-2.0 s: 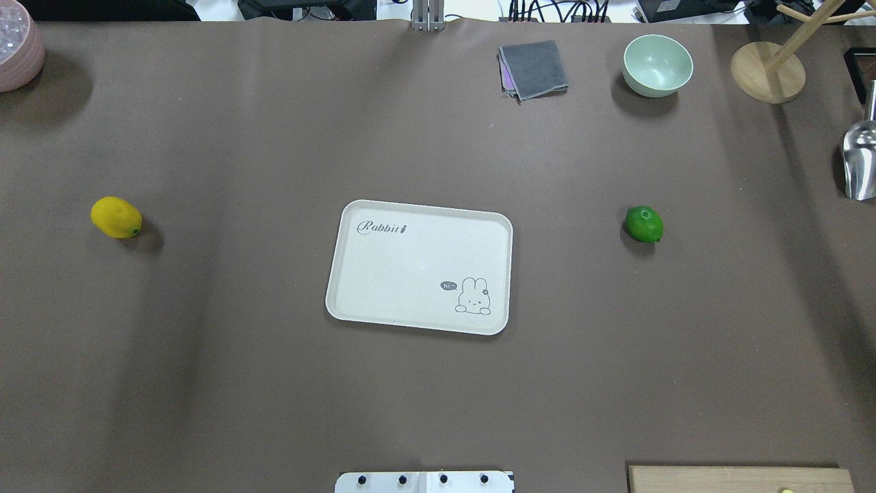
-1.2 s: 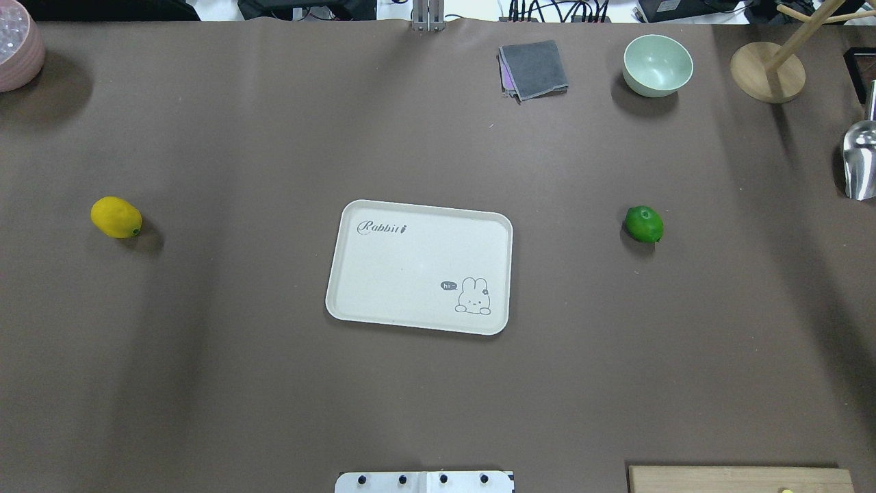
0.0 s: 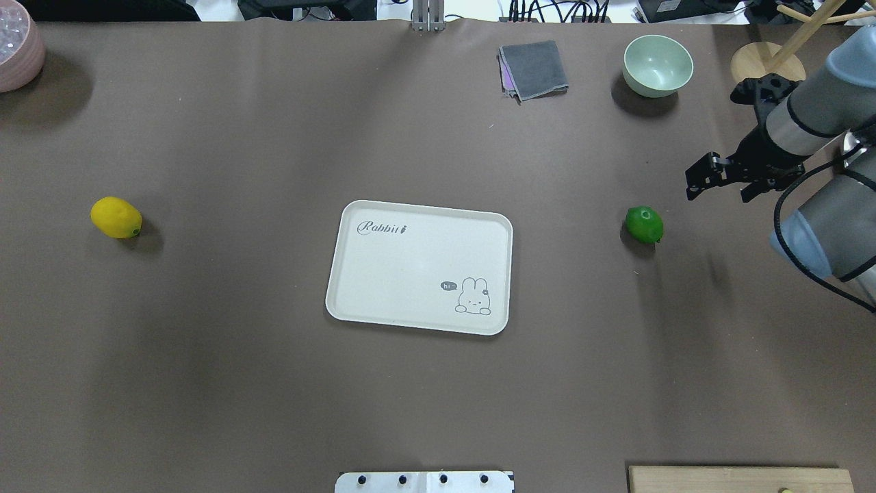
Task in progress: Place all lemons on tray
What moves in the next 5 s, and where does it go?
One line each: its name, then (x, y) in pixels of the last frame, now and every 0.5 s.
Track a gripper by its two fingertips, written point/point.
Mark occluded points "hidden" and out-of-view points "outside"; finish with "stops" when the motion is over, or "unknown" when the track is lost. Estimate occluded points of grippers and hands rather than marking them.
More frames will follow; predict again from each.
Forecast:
yellow lemon: (116, 218) (116, 218) (116, 218) (116, 218) (116, 218) (116, 219) (116, 220) (128, 216) (161, 188) (214, 189) (280, 205)
green lemon: (645, 225) (645, 225) (645, 225) (645, 225) (625, 228) (586, 234) (546, 240) (511, 256) (490, 268) (490, 270) (484, 273)
robot's left gripper: outside (8, 184)/(68, 175) (56, 199)/(110, 185) (74, 198)/(125, 178) (77, 202)/(126, 177) (81, 222)/(125, 194) (102, 233)/(133, 212) (115, 231)/(146, 210) (145, 198)/(182, 183) (198, 194)/(237, 185) (262, 202)/(303, 197)
robot's right gripper: (693, 196)/(744, 198) (648, 202)/(695, 205) (623, 216)/(668, 218) (622, 225)/(661, 227) (625, 227)/(655, 228) (583, 220)/(614, 220) (527, 236)/(559, 237) (487, 262)/(519, 260) (469, 270)/(501, 265) (472, 256)/(519, 245) (540, 242)/(587, 228)

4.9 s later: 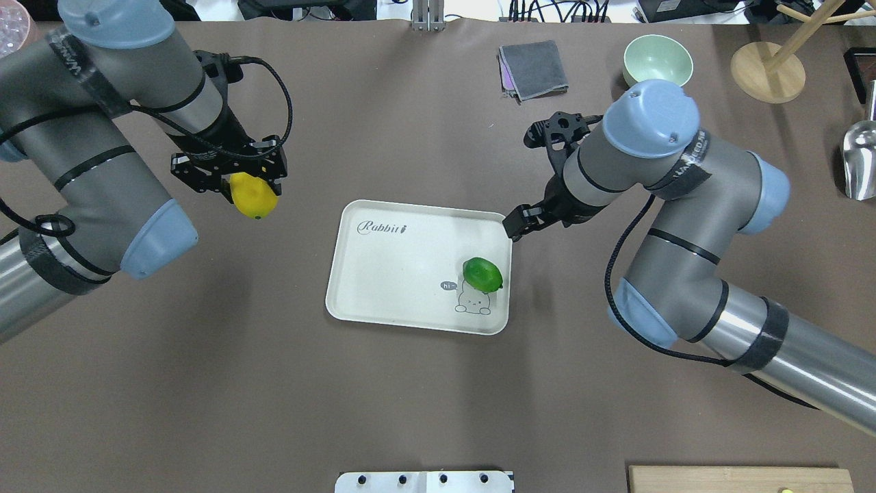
yellow lemon: (252, 193) (340, 232) (383, 260) (396, 260) (409, 260) (416, 260) stops
robot's left gripper: (238, 197)/(278, 190) (324, 235)/(365, 235) (369, 256)/(406, 259) (394, 261)/(429, 263) (393, 258)/(439, 258) (347, 245)/(401, 242) (214, 208)/(269, 215) (61, 205)/(119, 218) outside outside outside
robot's right gripper: (516, 238)/(563, 224) (601, 254)/(649, 237) (692, 255)/(740, 230) (778, 251)/(826, 229) (875, 235)/outside outside outside outside outside outside outside

